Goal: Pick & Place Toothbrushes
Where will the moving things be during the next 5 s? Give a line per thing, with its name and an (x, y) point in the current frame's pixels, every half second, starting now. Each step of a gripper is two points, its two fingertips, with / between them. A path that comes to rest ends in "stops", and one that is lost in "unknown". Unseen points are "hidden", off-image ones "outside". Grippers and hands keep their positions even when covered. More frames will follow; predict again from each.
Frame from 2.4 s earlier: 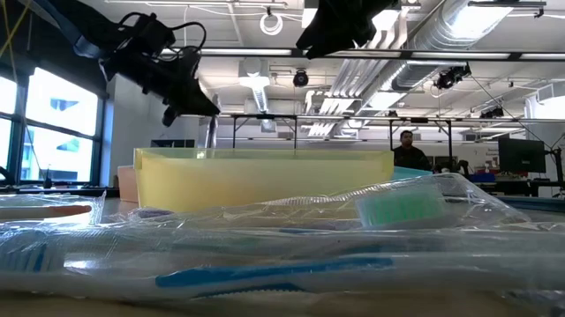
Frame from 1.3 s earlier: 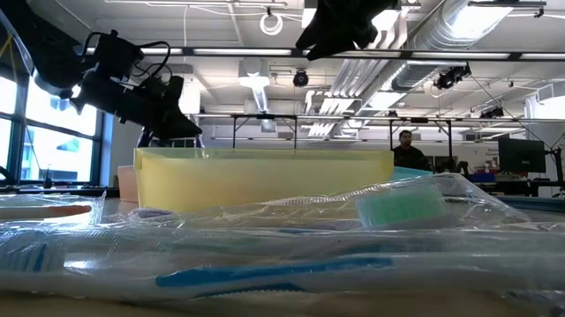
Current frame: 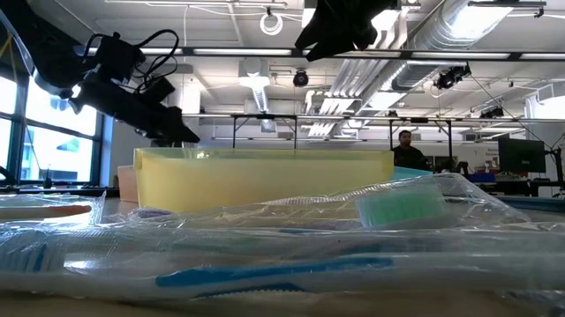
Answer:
robot's left gripper: (188, 135)/(198, 137) (196, 114)/(207, 119) (197, 120)/(209, 118) (209, 120)/(213, 117) (210, 120)/(213, 117) (210, 105)/(214, 101) (196, 85)/(198, 81) (182, 70)/(179, 64) (171, 70)/(167, 61) (161, 69)/(160, 56) (158, 54)/(158, 53)
robot's right gripper: (298, 47)/(309, 58) (298, 47)/(309, 58) (298, 47)/(309, 58) (294, 41)/(306, 53) (295, 40)/(304, 51) (305, 41)/(305, 41) (322, 37)/(322, 38) (333, 32)/(333, 33) (331, 28)/(331, 29) (328, 40)/(328, 40) (328, 42)/(328, 43)

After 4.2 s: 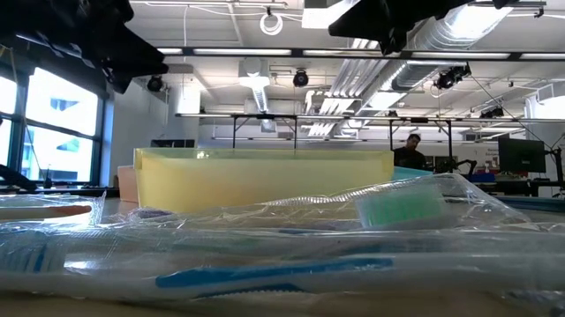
robot's left gripper: (168, 68)/(164, 57) (158, 61)/(157, 54) (164, 66)/(164, 66) (163, 66)/(163, 66) (122, 45)/(122, 45) (98, 79)/(98, 79) (33, 60)/(33, 60) (12, 68)/(12, 68) (35, 100)/(7, 84) outside outside
robot's right gripper: (330, 31)/(330, 32) (328, 41)/(328, 42) (328, 42)/(328, 43) (330, 47)/(330, 47) (330, 46)/(330, 47) (331, 48)/(331, 49) (333, 52)/(333, 53) stops

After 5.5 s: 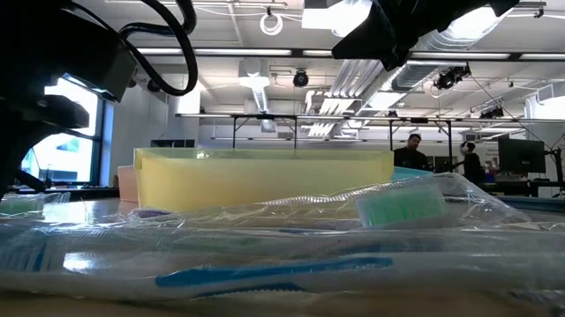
wrapped orange toothbrush: (32, 225) (32, 224) (66, 135) (152, 84) (221, 75) (250, 99) hidden hidden hidden hidden hidden
wrapped green toothbrush: (16, 204) (28, 208) stops
robot's left gripper: outside outside (107, 147)/(103, 146) (221, 57)/(219, 54) (261, 79)/(261, 77) (277, 108)/(278, 107) (283, 141)/(284, 140) (277, 188)/(278, 187) (281, 188)/(284, 187) (283, 175)/(286, 173) (285, 122)/(288, 119)
robot's right gripper: (334, 53)/(334, 54) (334, 53)/(334, 54) (334, 54)/(334, 54) (344, 59)/(344, 60) (348, 67)/(348, 68) (348, 67)/(348, 68) (349, 67)/(348, 68) (349, 69)/(349, 70) (350, 69)/(349, 70) stops

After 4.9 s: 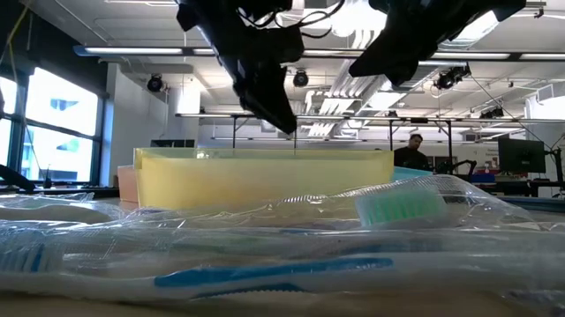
robot's left gripper: (285, 129)/(288, 126) (260, 100)/(260, 100) (135, 52)/(135, 52) (68, 25)/(68, 25) (69, 30)/(63, 25) (47, 78)/(26, 67) outside (15, 175)/outside (17, 195)/outside (3, 224)/outside (4, 226)/outside

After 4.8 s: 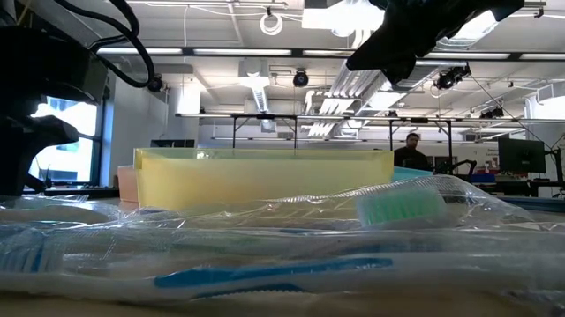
wrapped green toothbrush: (30, 207) (30, 207) (30, 207) (30, 207) (37, 192) (81, 125) (177, 22) (249, 13) (261, 22) (263, 26) (272, 35)
robot's left gripper: (3, 226)/outside (5, 226)/outside (5, 227)/outside (5, 227)/outside (23, 203)/(23, 203) (136, 122)/(136, 122) outside outside outside outside (300, 15)/(300, 15)
robot's right gripper: (349, 65)/(349, 65) (349, 65)/(349, 65) (349, 65)/(349, 65) (349, 65)/(349, 65) (349, 64)/(349, 65) (347, 62)/(347, 63) (335, 38)/(335, 39) (320, 7)/(320, 8) (307, 24)/(307, 25) (277, 24)/(284, 39) (275, 15)/(280, 30)

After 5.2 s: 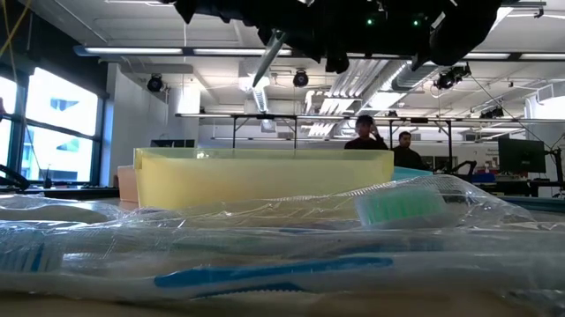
wrapped green toothbrush: (278, 40) (278, 43) (278, 45) (278, 45) (279, 45) (282, 51) (295, 70) (324, 96) (351, 121) (366, 137) (374, 148)
robot's left gripper: (302, 13)/(302, 13) (302, 14)/(302, 14) (303, 23)/(302, 18) (303, 30)/(302, 18) (303, 32)/(302, 18) (298, 36)/(296, 21) (254, 31)/(252, 18) (198, 39)/(197, 29) (181, 53)/(178, 43) (180, 57)/(177, 48) (179, 61)/(176, 53)
robot's right gripper: (274, 23)/(278, 34) (276, 30)/(277, 33) (277, 37)/(278, 39) (277, 37)/(278, 39) (277, 37)/(278, 40) (279, 44)/(280, 46) (285, 59)/(286, 61) (322, 86)/(324, 88) (348, 130)/(350, 131) (369, 154)/(372, 155) (367, 154)/(374, 156)

